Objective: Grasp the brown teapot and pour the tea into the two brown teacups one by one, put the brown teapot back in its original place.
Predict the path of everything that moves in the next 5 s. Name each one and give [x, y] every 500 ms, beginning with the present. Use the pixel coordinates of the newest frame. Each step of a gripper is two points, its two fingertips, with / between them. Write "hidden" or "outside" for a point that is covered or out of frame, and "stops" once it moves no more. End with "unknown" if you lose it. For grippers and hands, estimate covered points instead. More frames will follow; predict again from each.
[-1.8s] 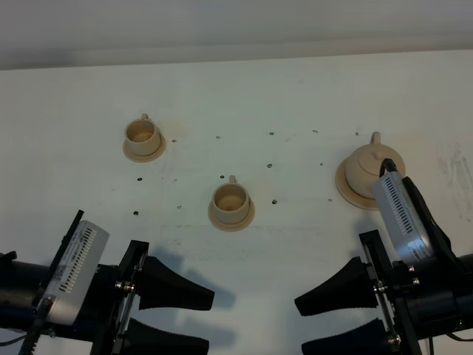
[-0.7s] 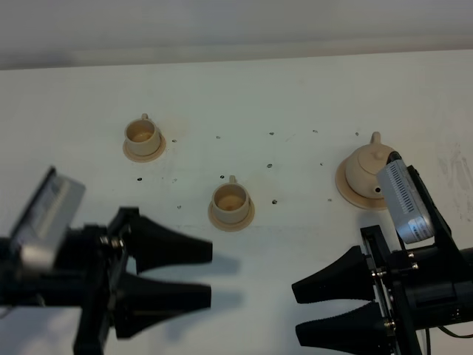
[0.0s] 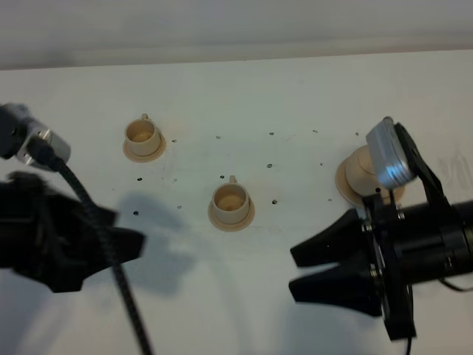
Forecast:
right gripper: [293, 257]/[292, 291] [302, 210]/[292, 238] [312, 166]/[294, 188] [335, 130]/[310, 145] [368, 96]/[340, 113] [370, 83]/[341, 90] [382, 84]/[353, 87] [403, 87]/[373, 92] [412, 91]/[372, 94] [405, 111]/[367, 114] [404, 128]/[367, 130]

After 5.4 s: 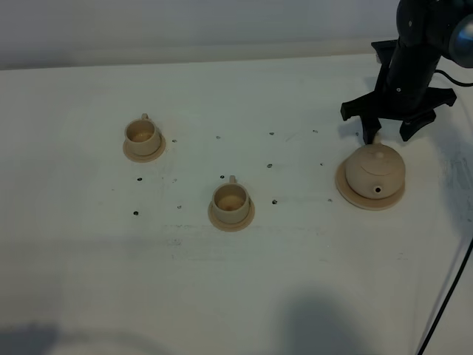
large round brown saucer: [370, 182] [371, 179] [371, 177] [373, 176] [375, 176] [378, 176] stops
right gripper: [404, 139]/[368, 142] [415, 137]/[378, 141] [426, 135]/[389, 139] [435, 142]/[398, 146] [443, 159]/[404, 165] [450, 177]/[411, 183] [456, 183]/[416, 189] [460, 171]/[420, 175] [452, 163]/[412, 167] [416, 170]/[377, 178] [426, 182]/[388, 190]

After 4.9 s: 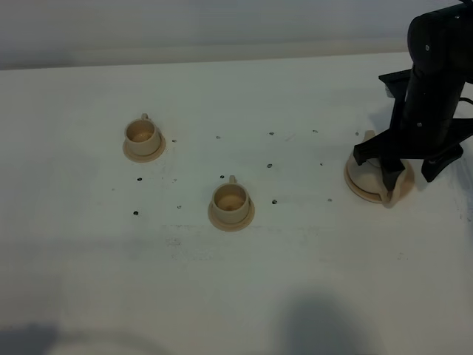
brown teapot: [377, 167] [377, 167] [377, 167] [377, 167] [377, 167] [377, 167] [377, 167] [379, 166] [383, 160] [363, 133] [300, 114]
right gripper: [429, 180]/[390, 189] [423, 183]/[386, 192] [421, 182]/[389, 192] [418, 181]/[392, 190] [417, 182]/[392, 191] [415, 185]/[393, 194] [412, 187]/[397, 194] [410, 187]/[402, 192] [414, 178]/[405, 184] [393, 154]/[384, 158] [330, 135]/[322, 139]

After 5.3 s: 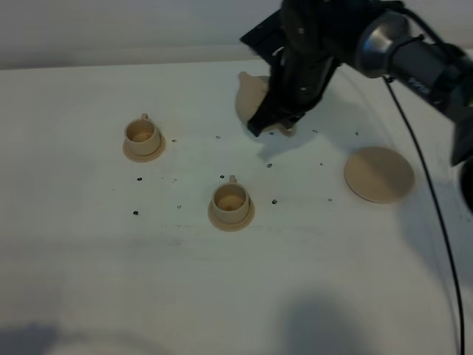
brown teapot: [265, 103] [237, 105] [209, 106] [181, 108] [177, 106] [178, 106] [178, 106] [178, 105] [177, 104] [176, 102] [175, 101]
right gripper: [295, 125]/[287, 129] [267, 122]/[261, 126] [239, 119]/[234, 123] [211, 116]/[207, 121] [208, 109]/[205, 115] [208, 105]/[207, 111] [207, 101]/[208, 107] [206, 97]/[207, 103] [205, 95]/[206, 101] [202, 90]/[204, 95] [200, 86]/[203, 91]

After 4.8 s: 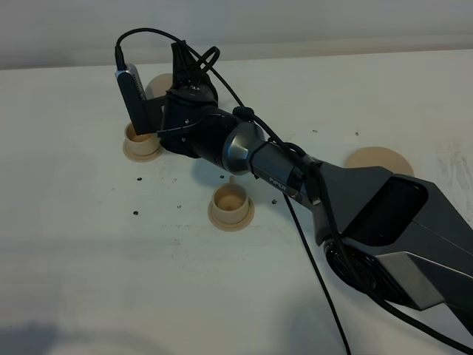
right gripper: [200, 87]/[203, 92] [200, 86]/[203, 91] [197, 80]/[201, 84] [196, 76]/[199, 81] [191, 73]/[195, 77] [189, 73]/[194, 76] [190, 71]/[194, 75] [189, 72]/[193, 76] [188, 73]/[193, 76] [196, 83]/[199, 88] [211, 89]/[212, 94]

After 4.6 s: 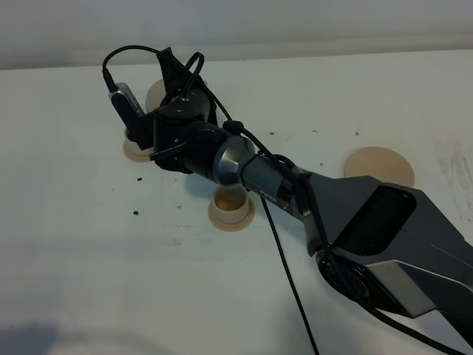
brown teapot: [175, 103] [185, 100] [172, 98] [154, 107] [163, 139] [173, 154] [193, 148] [244, 173] [273, 180] [286, 175] [283, 174]
right gripper: [197, 86]/[201, 90] [214, 89]/[215, 95] [205, 99]/[203, 104] [188, 122]/[181, 127] [195, 157]/[188, 162] [203, 170]/[197, 174] [225, 164]/[218, 169] [279, 192]/[272, 197] [307, 192]/[303, 198] [319, 176]/[318, 182] [315, 168]/[316, 175]

